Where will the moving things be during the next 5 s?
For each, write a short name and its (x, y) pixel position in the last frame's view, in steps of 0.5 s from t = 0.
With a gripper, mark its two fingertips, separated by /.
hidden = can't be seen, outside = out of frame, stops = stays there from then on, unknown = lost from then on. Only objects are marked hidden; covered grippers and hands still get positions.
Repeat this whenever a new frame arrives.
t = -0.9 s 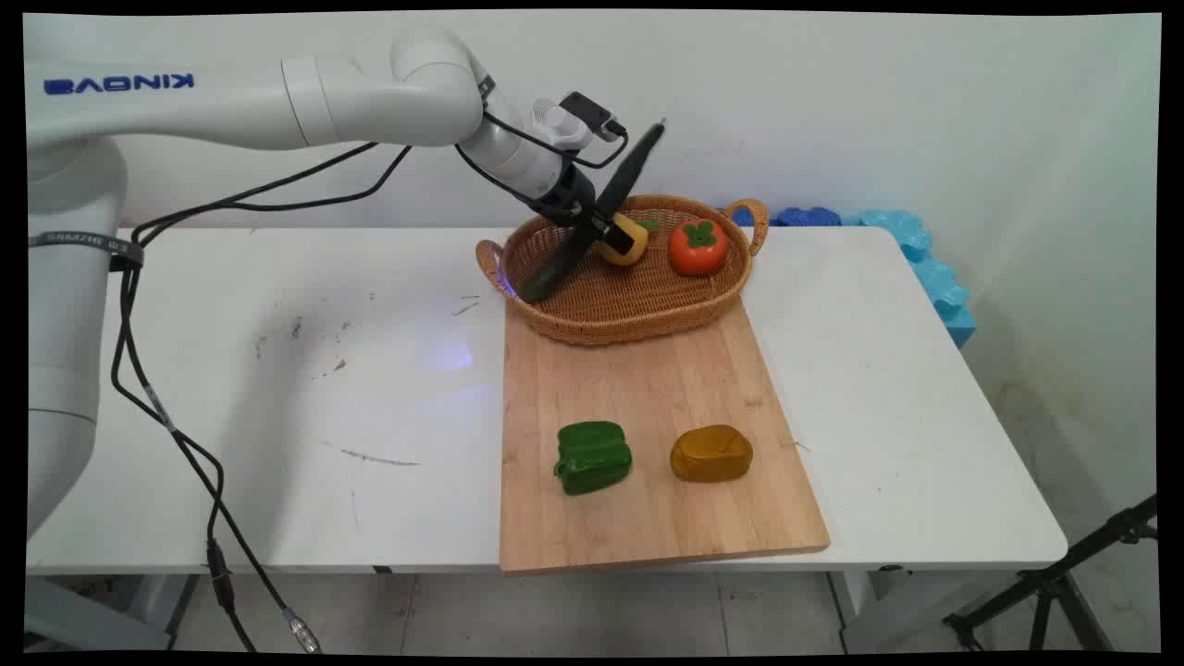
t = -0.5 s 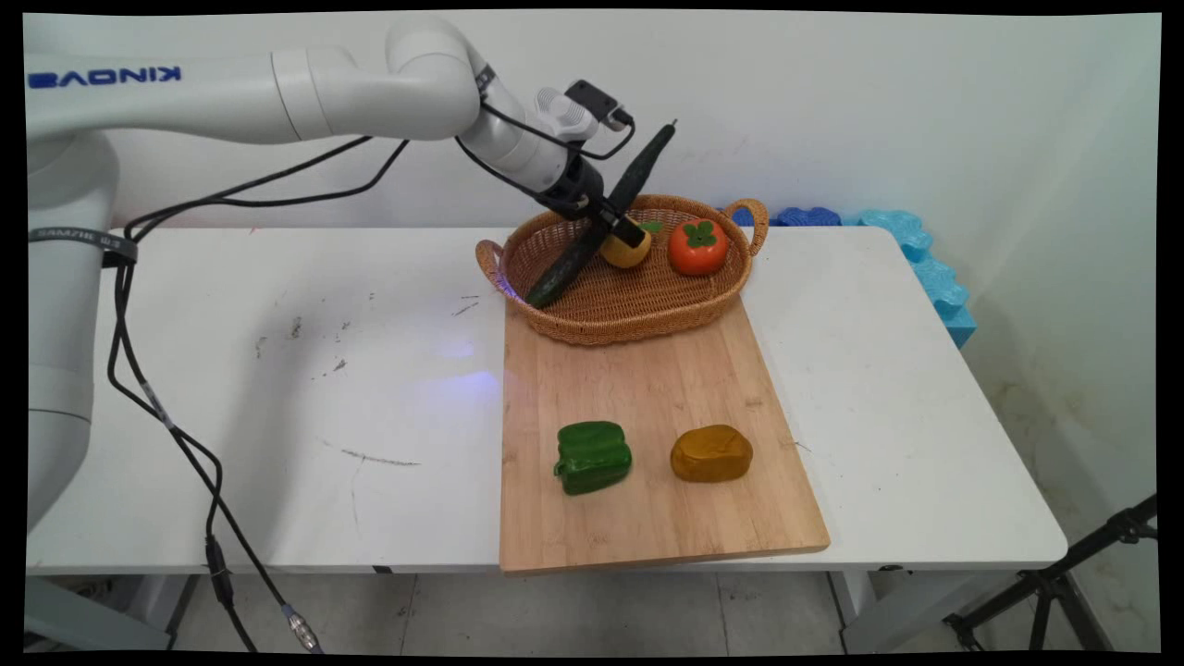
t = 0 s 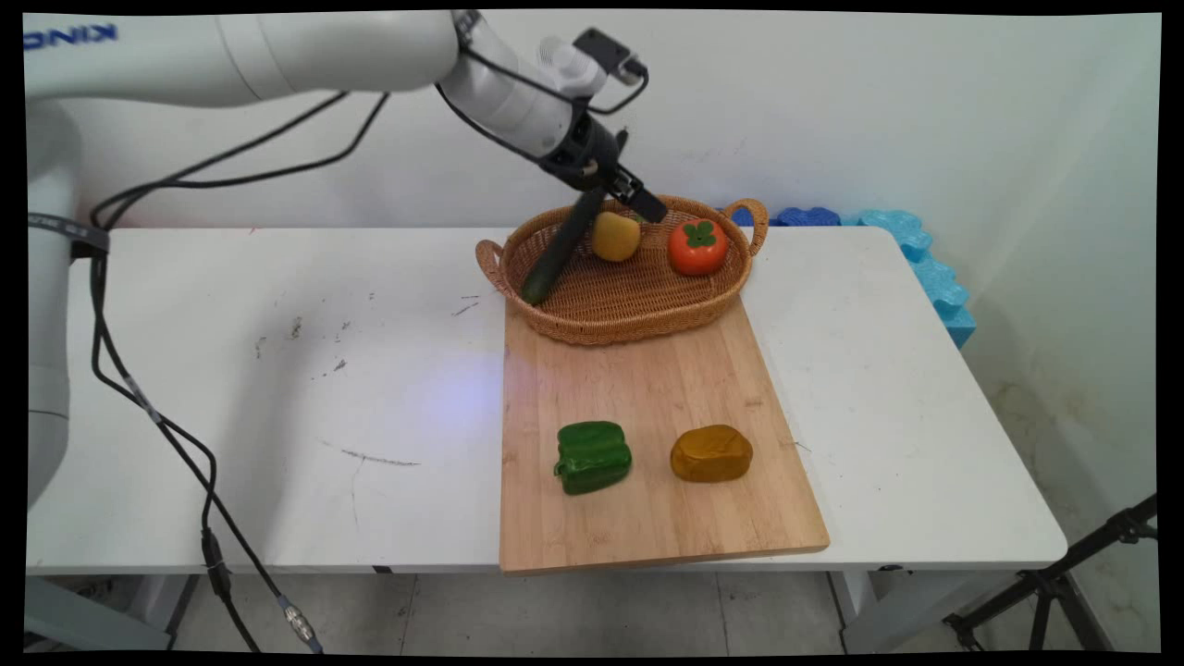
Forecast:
brown potato: (710, 453) (710, 453) (710, 453) (710, 453) (710, 453) (711, 452) (717, 428) (723, 405) (718, 324) (683, 240) (655, 231)
robot gripper: (659, 215)/(640, 187) (672, 220)/(652, 183) (688, 306)/(669, 260) (705, 398)/(689, 346) (714, 450)/(699, 403) (724, 476)/(709, 428) (727, 450)/(714, 406) (731, 423)/(719, 384) (727, 335)/(715, 301) (694, 245)/(683, 219) (667, 232)/(658, 210)

